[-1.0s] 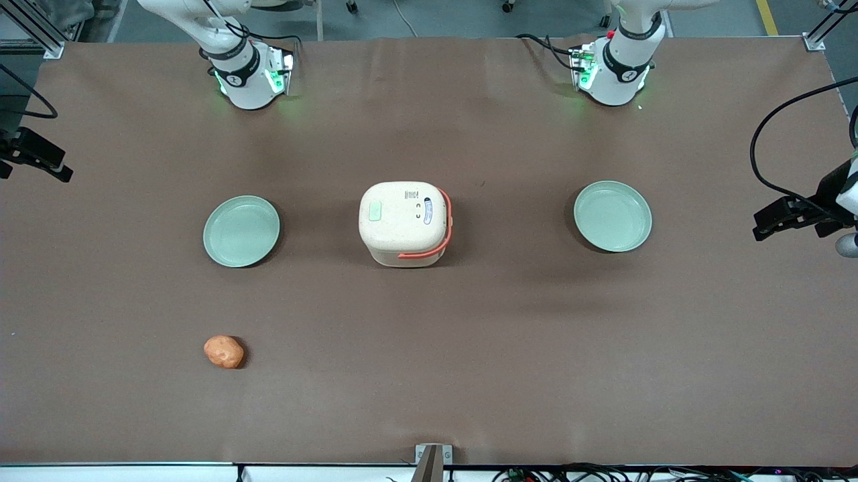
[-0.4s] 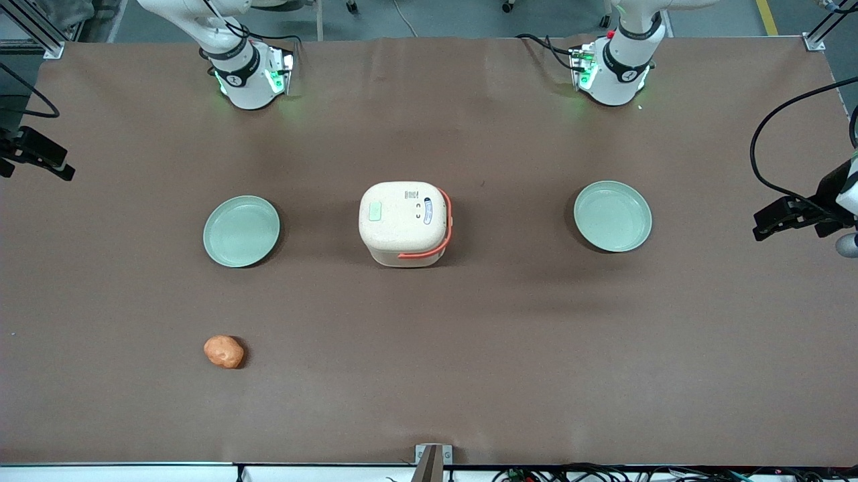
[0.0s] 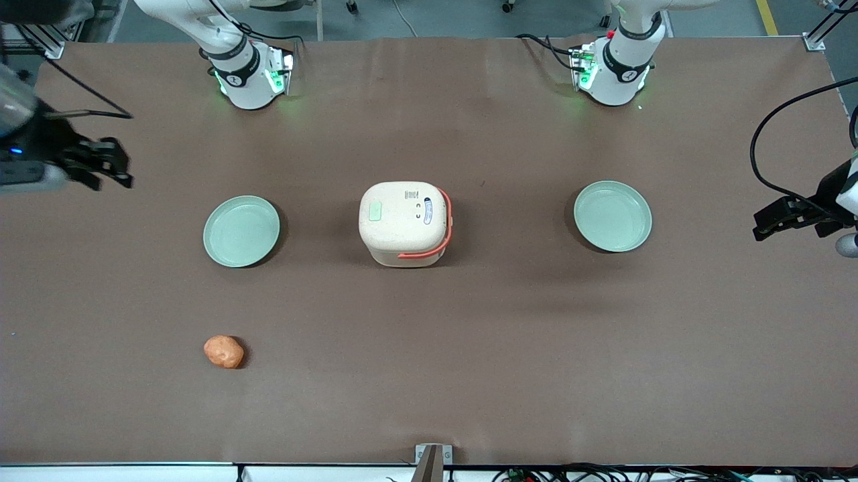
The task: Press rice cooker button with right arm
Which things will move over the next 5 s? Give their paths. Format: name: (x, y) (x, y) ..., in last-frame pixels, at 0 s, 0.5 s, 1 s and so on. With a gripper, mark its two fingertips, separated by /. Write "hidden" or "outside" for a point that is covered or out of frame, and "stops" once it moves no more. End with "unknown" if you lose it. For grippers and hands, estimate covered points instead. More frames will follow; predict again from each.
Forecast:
gripper: (102, 187)/(132, 184) (249, 209)/(251, 209) (348, 196)/(349, 196) (369, 207)/(370, 207) (376, 209)/(376, 209) (374, 209)/(374, 209) (375, 209)/(375, 209) (369, 200)/(369, 200) (290, 172)/(292, 172) (177, 184)/(200, 188) (66, 187)/(117, 198)

